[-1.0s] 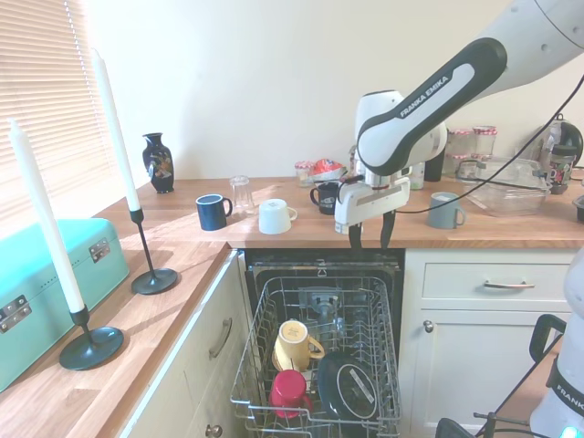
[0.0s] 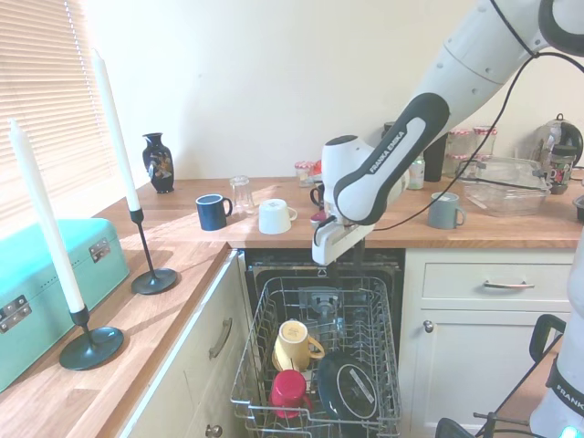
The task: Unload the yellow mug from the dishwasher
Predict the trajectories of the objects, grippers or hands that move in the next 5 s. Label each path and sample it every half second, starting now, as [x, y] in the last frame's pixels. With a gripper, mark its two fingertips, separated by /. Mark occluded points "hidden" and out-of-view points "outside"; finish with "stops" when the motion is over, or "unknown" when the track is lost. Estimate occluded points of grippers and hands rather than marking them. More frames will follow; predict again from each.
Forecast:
yellow mug: [295, 347] [295, 347] [295, 347] [295, 347] [295, 347] [295, 347] [295, 347] [293, 345] [292, 344] [291, 340] [288, 333]
robot gripper: [335, 285]/[358, 270] [311, 315]/[326, 294] [307, 339]/[318, 312] [311, 346]/[319, 319] [312, 353]/[318, 327] [307, 360]/[312, 334] [304, 365]/[308, 339] [307, 362]/[309, 338] [310, 358]/[311, 337] [310, 350]/[310, 330] [308, 339]/[308, 319]

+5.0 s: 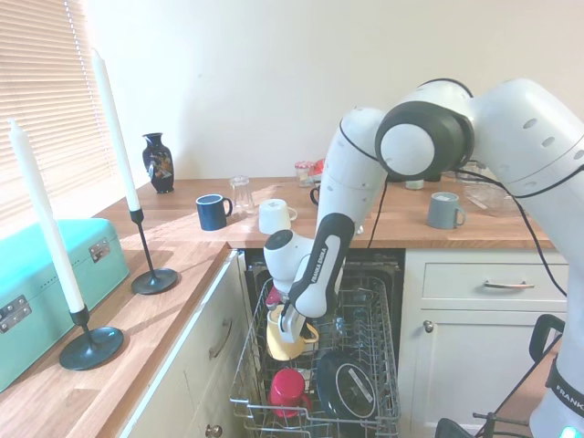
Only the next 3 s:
yellow mug: [288, 333] [280, 308] [272, 273] [292, 248] [312, 223] [319, 219] [318, 216]
robot gripper: [308, 339]/[308, 319] [303, 314]/[304, 296] [294, 281]/[297, 265] [313, 257]/[317, 242] [332, 233]/[337, 220] [338, 230]/[343, 217] [337, 227]/[343, 215]

